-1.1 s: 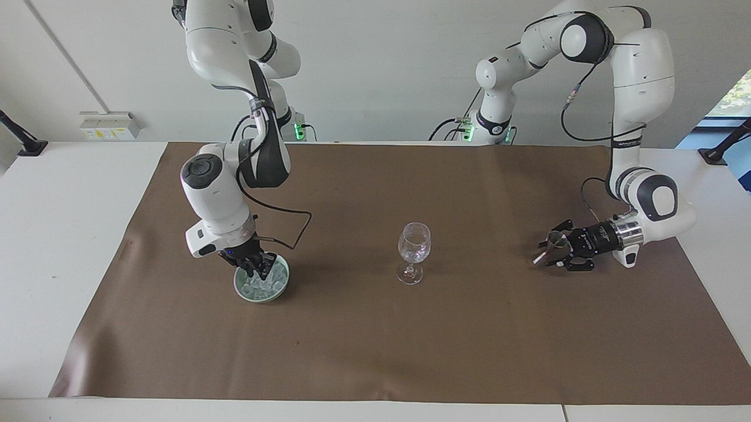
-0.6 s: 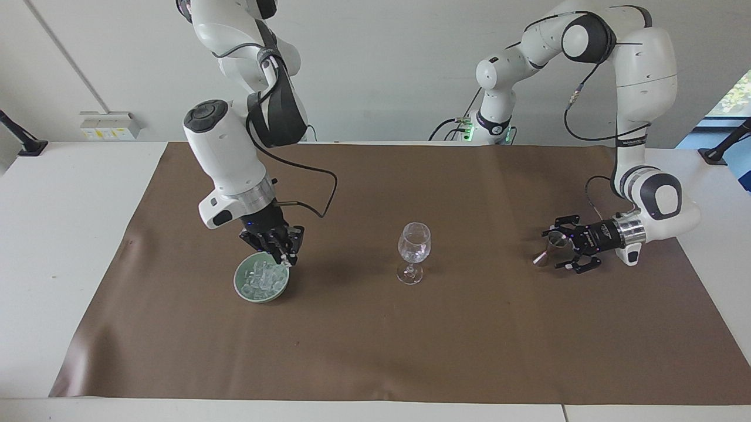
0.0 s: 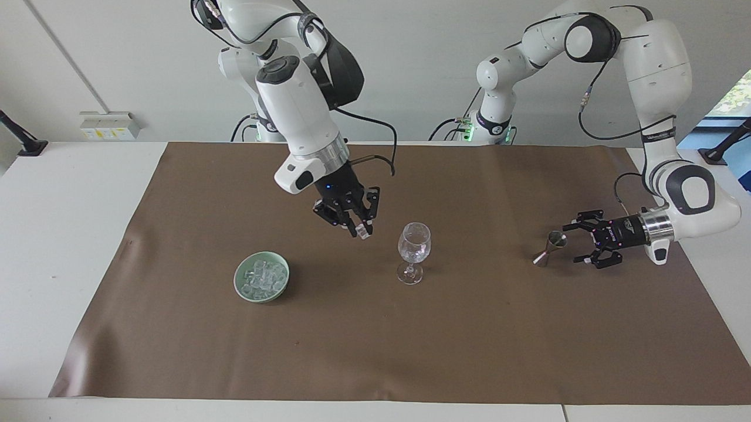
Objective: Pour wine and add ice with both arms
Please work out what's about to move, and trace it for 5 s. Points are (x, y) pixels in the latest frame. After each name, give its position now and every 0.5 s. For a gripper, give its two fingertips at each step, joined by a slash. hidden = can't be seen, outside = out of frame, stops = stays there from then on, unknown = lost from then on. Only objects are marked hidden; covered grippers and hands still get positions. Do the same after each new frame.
clear ice cube: (363, 232) (407, 215) (413, 215) (414, 217) (413, 220) (412, 224) (413, 228) (413, 231) (413, 249) stops
robot's left gripper: (574, 260)/(564, 231) (591, 256)/(583, 229) (614, 251)/(611, 227) (628, 243)/(632, 226) (619, 229)/(636, 218) (609, 215)/(639, 215) (582, 200)/(624, 202) (565, 182)/(607, 183) (562, 168)/(604, 169) (555, 161)/(596, 162) (571, 156)/(614, 158)
robot's right gripper: (354, 235)/(367, 233) (402, 218)/(416, 214) (406, 219)/(419, 215) (408, 221)/(421, 218) (407, 223)/(420, 220) (408, 229)/(420, 226) (408, 232)/(420, 230) (408, 232)/(420, 230) (407, 232)/(421, 229) (409, 231)/(423, 228) (369, 205)/(384, 202)

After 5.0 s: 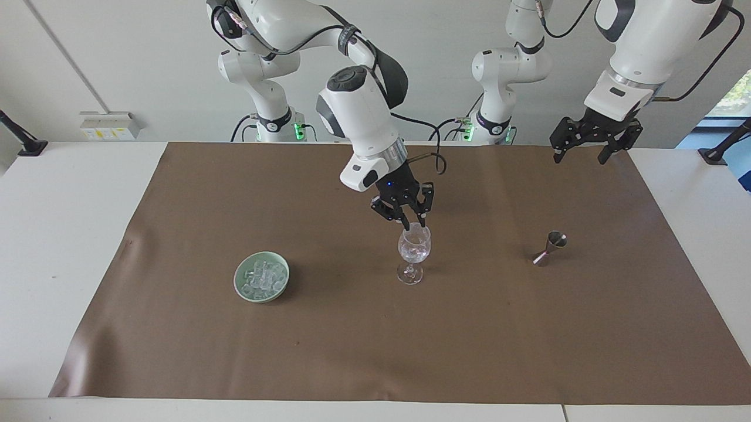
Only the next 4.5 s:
robot's right gripper: (374, 207)/(389, 204) (269, 192)/(289, 190) (192, 197)/(235, 196) (197, 191)/(240, 191) (167, 176)/(210, 177) (173, 166)/(216, 166) (172, 148)/(215, 148) stops

